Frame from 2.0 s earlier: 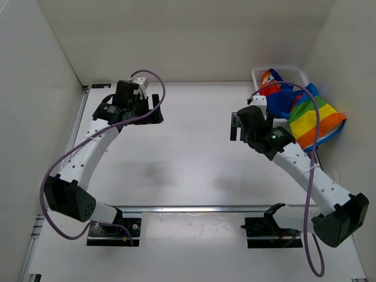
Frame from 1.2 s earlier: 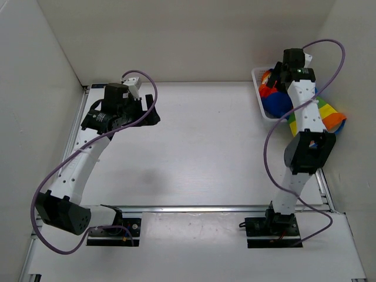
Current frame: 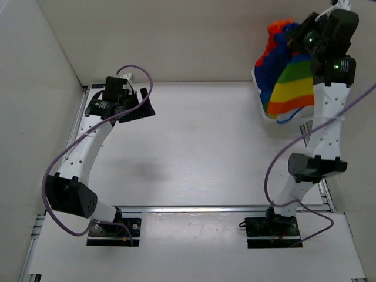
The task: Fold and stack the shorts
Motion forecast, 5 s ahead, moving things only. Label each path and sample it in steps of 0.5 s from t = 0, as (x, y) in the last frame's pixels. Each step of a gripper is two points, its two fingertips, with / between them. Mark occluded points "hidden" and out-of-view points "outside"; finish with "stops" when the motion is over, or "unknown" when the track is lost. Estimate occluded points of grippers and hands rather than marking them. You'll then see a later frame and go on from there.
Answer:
rainbow striped shorts: (288, 73) (226, 134) (212, 145) (211, 145) (213, 143) (196, 132) (198, 133) (200, 135) (205, 118) (189, 130) (189, 130)
robot's left gripper: (135, 117)/(153, 113) (100, 111)/(117, 100) (143, 130)/(159, 123) (166, 137)/(178, 131) (177, 123)/(177, 123) (173, 91)/(173, 91) (173, 98)/(173, 98) (171, 105)/(171, 105) (164, 78)/(164, 78) (129, 138)/(143, 129) (136, 137)/(151, 129)
robot's right gripper: (285, 33)/(285, 33) (197, 108)/(203, 107) (211, 118)/(226, 117) (220, 148)/(237, 150) (230, 154)/(230, 154) (213, 129)/(228, 130) (209, 159)/(224, 159) (219, 159)/(219, 159) (240, 81)/(240, 81) (222, 175)/(235, 173) (225, 164)/(242, 169)

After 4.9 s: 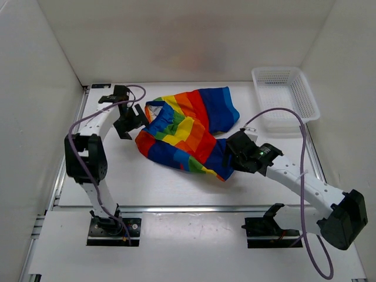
rainbow striped shorts: (189, 130) (190, 130) (189, 129) (194, 119) (191, 125) (189, 144) (189, 144) (190, 143) (191, 128) (196, 108) (190, 138)
robot's left gripper: (133, 138)/(148, 129) (151, 136)/(151, 136) (149, 130)/(149, 130) (152, 90)/(152, 90) (130, 158)/(142, 149) (125, 164)/(139, 153) (144, 174)/(144, 174) (144, 170)/(144, 170) (146, 146)/(146, 146) (141, 125)/(142, 124) (134, 177)/(147, 167)
robot's right gripper: (224, 163)/(242, 167) (223, 170)/(236, 181) (217, 163)/(221, 169) (236, 99)/(236, 99) (235, 153)/(243, 157) (243, 163)/(255, 171) (229, 188)/(239, 201) (229, 187)/(234, 197) (239, 153)/(239, 153) (249, 128)/(249, 128) (244, 169)/(257, 181)

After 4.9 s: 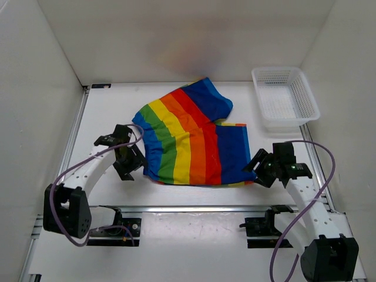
rainbow striped shorts: (190, 138) (190, 138) (190, 137) (191, 138) (194, 134) (194, 130) (189, 137) (191, 146) (188, 140) (176, 131) (173, 133)
robot's left gripper: (134, 179)/(147, 169) (141, 184)/(156, 174) (153, 177)/(153, 177) (153, 178)/(153, 178) (149, 146)/(149, 146) (144, 135)/(144, 135) (141, 163)/(141, 163) (139, 168)/(139, 168) (136, 151)/(136, 151) (119, 132)/(124, 126) (113, 150)/(126, 140)
robot's right gripper: (243, 170)/(254, 180) (243, 181)/(255, 193) (243, 180)/(244, 182) (251, 173)/(251, 173) (259, 131)/(259, 131) (237, 94)/(237, 94) (249, 136)/(249, 136) (257, 150)/(257, 150) (232, 101)/(232, 101) (202, 84)/(215, 89) (224, 107)/(240, 114)

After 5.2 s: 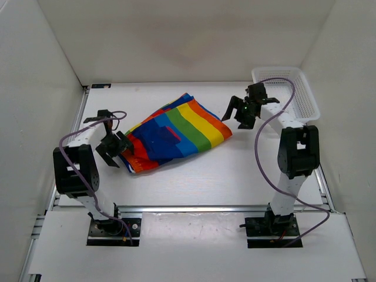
rainbow striped shorts: (174, 134) (172, 130) (178, 141) (185, 159) (185, 158) (186, 158) (186, 157) (186, 157) (187, 158) (188, 153) (190, 145)
robot's left gripper: (119, 166)/(132, 155) (130, 155)/(130, 155) (129, 150)/(129, 150) (119, 157)/(133, 148) (126, 148)/(131, 146) (129, 145)/(129, 145) (129, 144)/(129, 144) (124, 142)/(134, 137) (132, 140)/(132, 140) (130, 138)/(130, 138) (129, 136)/(129, 136)
robot's right gripper: (222, 120)/(237, 127) (206, 119)/(213, 121) (221, 145)/(221, 145) (227, 156)/(243, 160) (221, 129)/(233, 130) (222, 129)/(227, 129) (228, 131)/(228, 131) (226, 128)/(230, 129) (226, 133)/(226, 133) (229, 119)/(229, 119) (231, 105)/(231, 105)

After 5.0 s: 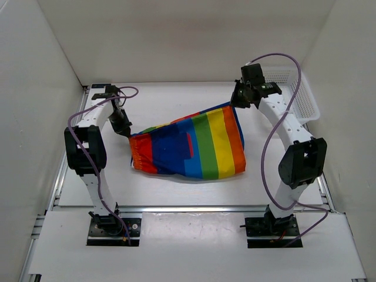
rainbow striped shorts: (190, 145) (192, 133) (186, 133) (186, 133) (187, 132) (183, 125) (186, 148) (187, 157) (187, 157) (188, 152) (191, 136)
robot's left gripper: (129, 136)/(129, 136) (129, 133)/(129, 133) (120, 129)/(135, 121) (125, 149)/(140, 139) (142, 148)/(142, 148) (139, 131)/(139, 131) (133, 160)/(136, 158) (121, 143)/(133, 137) (132, 141)/(132, 141) (132, 137)/(132, 137) (126, 132)/(140, 125)
robot's right gripper: (231, 104)/(231, 104) (226, 86)/(226, 86) (214, 96)/(229, 99) (225, 122)/(242, 127) (225, 131)/(239, 138) (221, 126)/(221, 126) (230, 149)/(232, 150) (229, 137)/(243, 140) (226, 131)/(233, 132) (232, 121)/(232, 121) (223, 103)/(233, 105)

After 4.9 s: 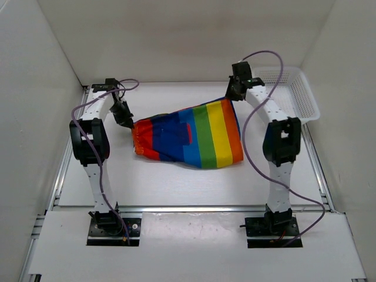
rainbow striped shorts: (191, 136) (190, 136) (190, 136) (184, 135) (171, 131) (173, 133) (167, 137) (167, 136) (174, 135) (182, 139) (184, 140)
robot's left gripper: (133, 128)/(133, 127) (125, 141)/(139, 132) (138, 157)/(150, 145) (142, 148)/(142, 147) (125, 123)/(126, 122) (126, 123)/(127, 123) (122, 140)/(123, 139) (121, 124)/(122, 123) (134, 117)/(135, 117) (166, 118)/(167, 118) (194, 137)/(195, 137)
robot's right gripper: (228, 98)/(229, 98) (223, 97)/(239, 101) (225, 101)/(242, 106) (227, 101)/(244, 106) (226, 112)/(241, 116) (201, 145)/(201, 145) (163, 146)/(163, 146) (174, 144)/(176, 144) (206, 137)/(216, 139) (207, 142)/(207, 142) (205, 142)/(205, 142)

